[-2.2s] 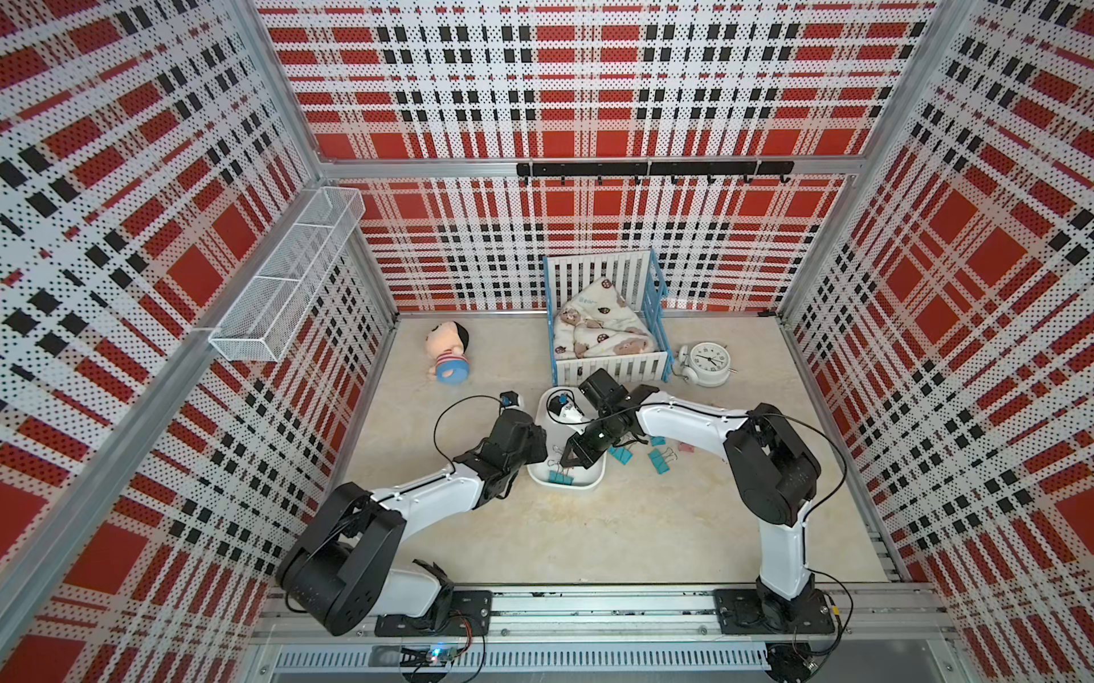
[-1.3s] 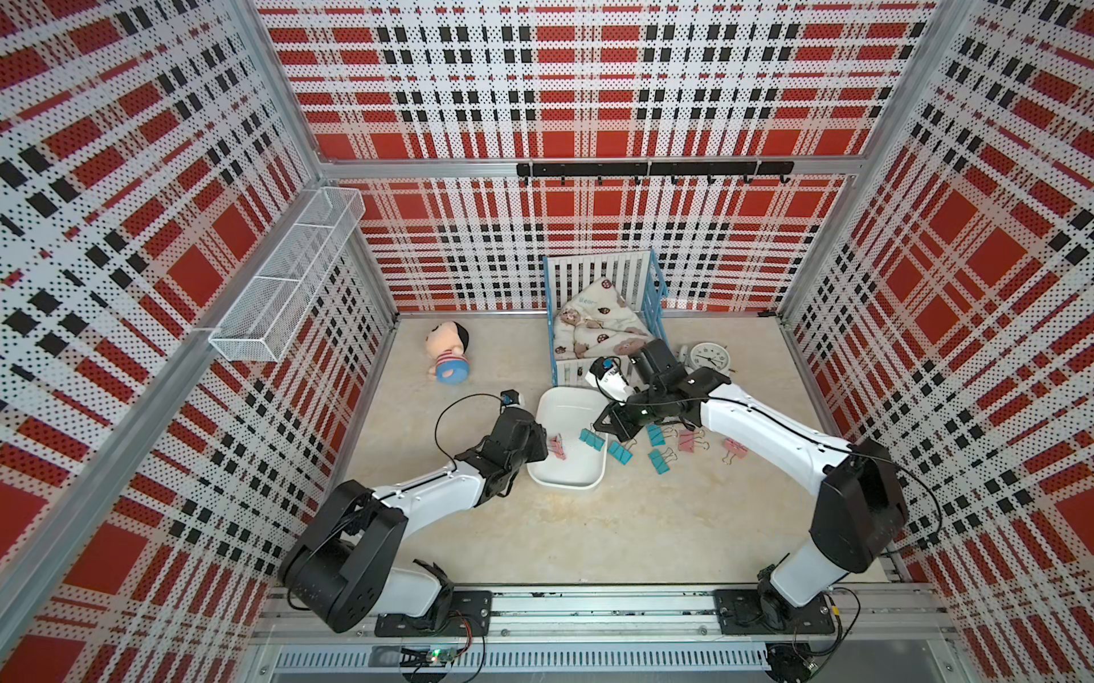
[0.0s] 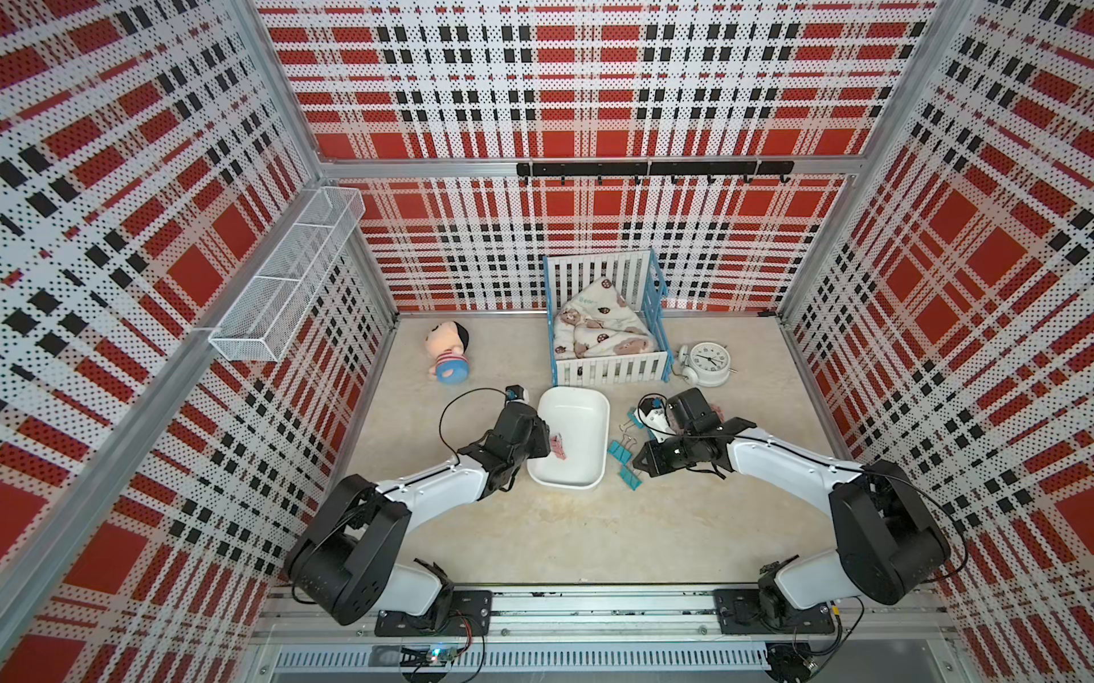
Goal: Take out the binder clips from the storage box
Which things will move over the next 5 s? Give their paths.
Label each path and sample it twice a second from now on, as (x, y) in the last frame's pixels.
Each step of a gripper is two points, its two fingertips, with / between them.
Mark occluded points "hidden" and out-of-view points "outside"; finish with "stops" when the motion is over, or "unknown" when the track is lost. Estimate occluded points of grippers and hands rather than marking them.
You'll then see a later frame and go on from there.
robot's right gripper: (635, 464)/(637, 464) (636, 467)/(640, 466) (628, 440)/(637, 438) (569, 428)/(577, 423) (557, 434)/(566, 427) (552, 434)/(561, 427) (559, 444)/(568, 437) (566, 438)/(576, 430) (575, 445)/(584, 433) (571, 451)/(579, 437) (569, 458)/(576, 444)

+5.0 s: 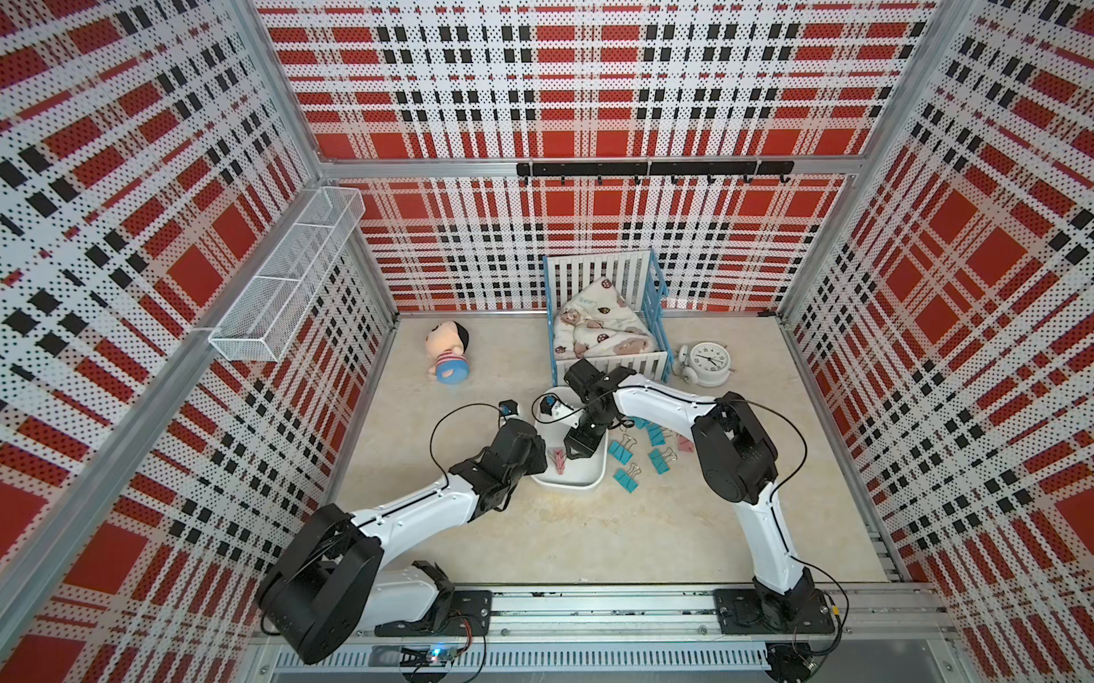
pink binder clip: (559, 459) (559, 461) (556, 461) (556, 462) (556, 462) (554, 465) (552, 466) (556, 462) (566, 456) (590, 415) (633, 434)
robot's right gripper: (569, 458)/(576, 444) (566, 461)/(572, 446) (561, 462)/(566, 446) (562, 452)/(568, 438) (560, 447)/(568, 434) (545, 456)/(552, 445) (546, 461)/(555, 450) (550, 454)/(553, 450) (562, 444)/(565, 440) (591, 405)/(594, 402) (638, 422)/(642, 420)

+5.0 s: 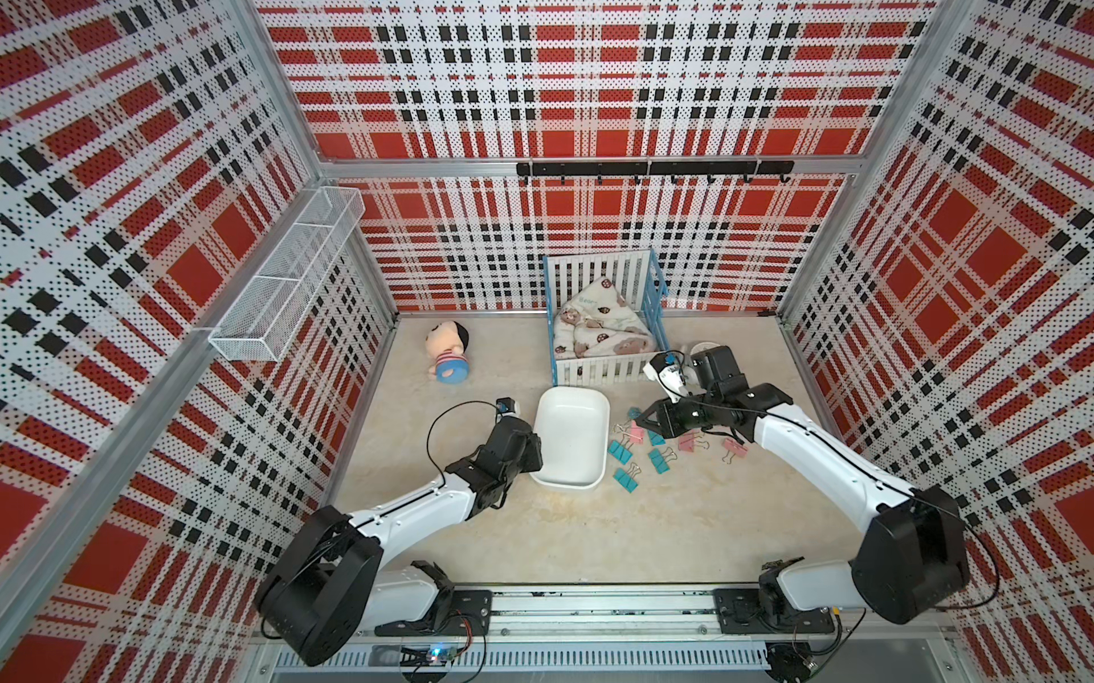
pink binder clip: (632, 434) (679, 442) (686, 456) (687, 461) (689, 456) (694, 461) stops
robot's right gripper: (638, 422)/(641, 420) (684, 432)/(688, 433) (693, 447)/(697, 448) (696, 452)/(699, 454) (699, 448)/(702, 450) (709, 451)/(712, 454) (712, 460)/(715, 463) (709, 460)/(713, 463) (713, 470)/(719, 476) (725, 442)/(733, 448) (734, 424)/(743, 430)

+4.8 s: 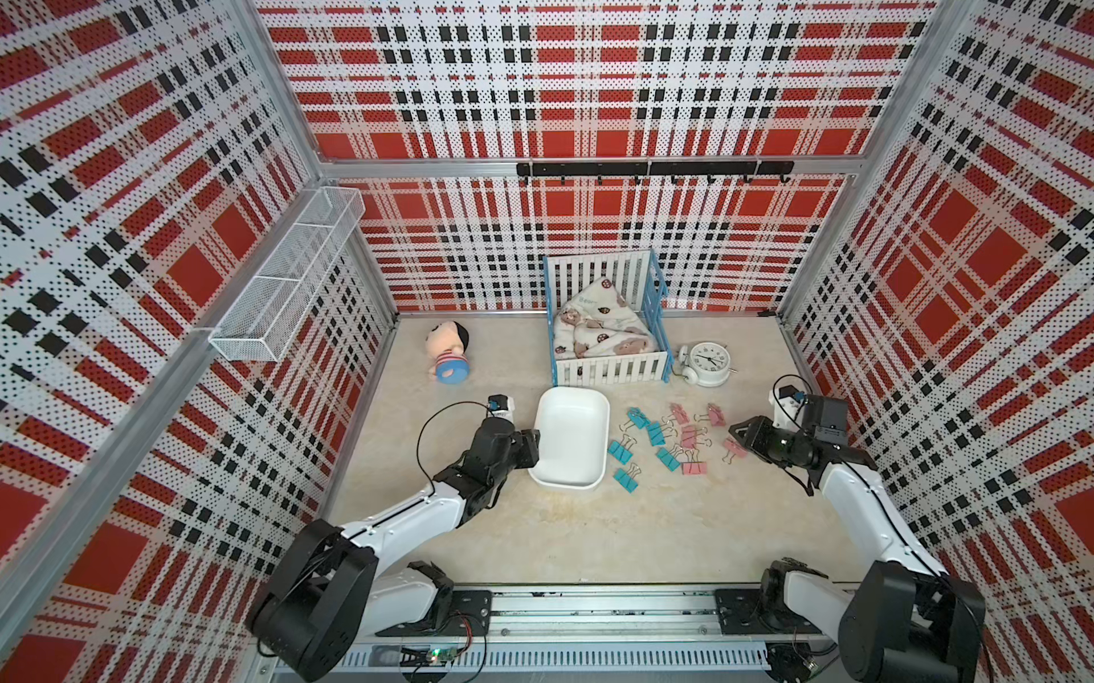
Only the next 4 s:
robot's left gripper: (519, 436)/(538, 433) (494, 424)/(516, 419) (464, 419)/(494, 408) (411, 433)/(453, 411) (393, 449)/(436, 425) (394, 436)/(437, 415) (405, 415)/(448, 399) (412, 407)/(456, 395) (412, 406)/(455, 393)
robot's right gripper: (731, 429)/(740, 435) (730, 416)/(751, 427) (728, 404)/(761, 419) (718, 399)/(752, 410) (715, 392)/(753, 398) stops

